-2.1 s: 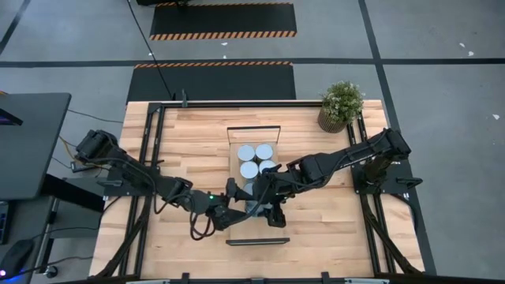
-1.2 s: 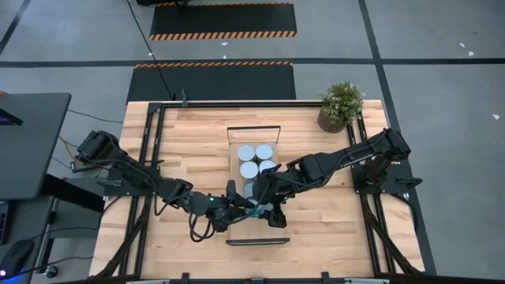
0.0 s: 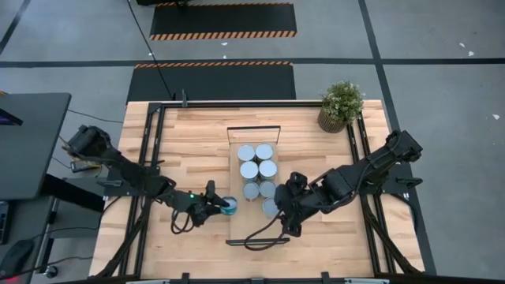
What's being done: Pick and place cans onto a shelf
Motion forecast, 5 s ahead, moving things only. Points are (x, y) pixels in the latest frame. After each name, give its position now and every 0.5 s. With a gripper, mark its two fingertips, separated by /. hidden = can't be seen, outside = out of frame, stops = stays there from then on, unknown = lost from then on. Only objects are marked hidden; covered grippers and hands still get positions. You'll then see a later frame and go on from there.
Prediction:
teal can with silver lid: (228, 206) (231, 210) (233, 214) (234, 216) (234, 216) (236, 216) (239, 214) (242, 216) (244, 217) (246, 216) (248, 215)
robot's left gripper: (229, 206)/(226, 212) (235, 212)/(232, 217) (235, 215)/(231, 220) (236, 213)/(231, 221) (237, 214)/(229, 226) (236, 212)/(229, 223) (233, 199)/(230, 211) (238, 194)/(236, 209) (236, 204)/(233, 219) (238, 209)/(234, 223) (241, 213)/(238, 223)

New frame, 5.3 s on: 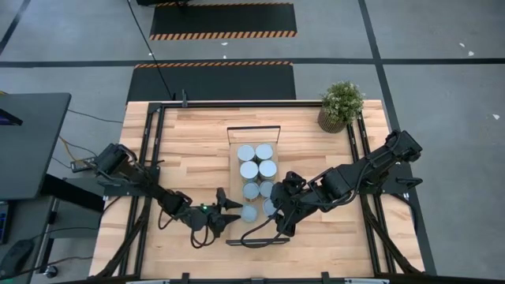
robot's left gripper: (242, 207)/(240, 217) (244, 212)/(241, 222) (246, 205)/(244, 215) (241, 210)/(239, 220) (229, 188)/(229, 201) (221, 173)/(222, 185) (215, 178)/(214, 185) (212, 176)/(212, 179) (202, 156)/(202, 156) (196, 161)/(196, 161) (192, 157)/(192, 157)
robot's right gripper: (269, 217)/(273, 197) (269, 217)/(273, 197) (269, 217)/(273, 197) (273, 217)/(277, 197) (282, 213)/(286, 193) (291, 201)/(295, 183) (295, 196)/(296, 176) (308, 187)/(306, 168) (315, 180)/(313, 160) (319, 173)/(317, 155) (321, 172)/(319, 154)

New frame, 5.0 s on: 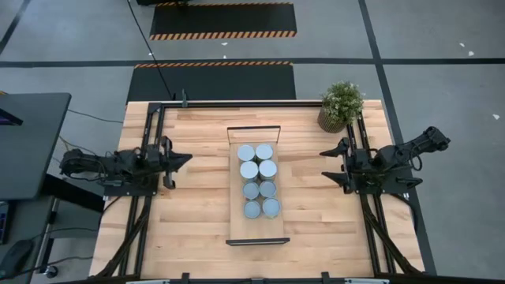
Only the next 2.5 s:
robot's left gripper: (192, 157)/(192, 157) (191, 154)/(191, 154) (192, 165)/(191, 165) (194, 167)/(194, 168) stops
robot's right gripper: (321, 172)/(319, 154) (319, 160)/(320, 144) (321, 144)/(326, 132) stops

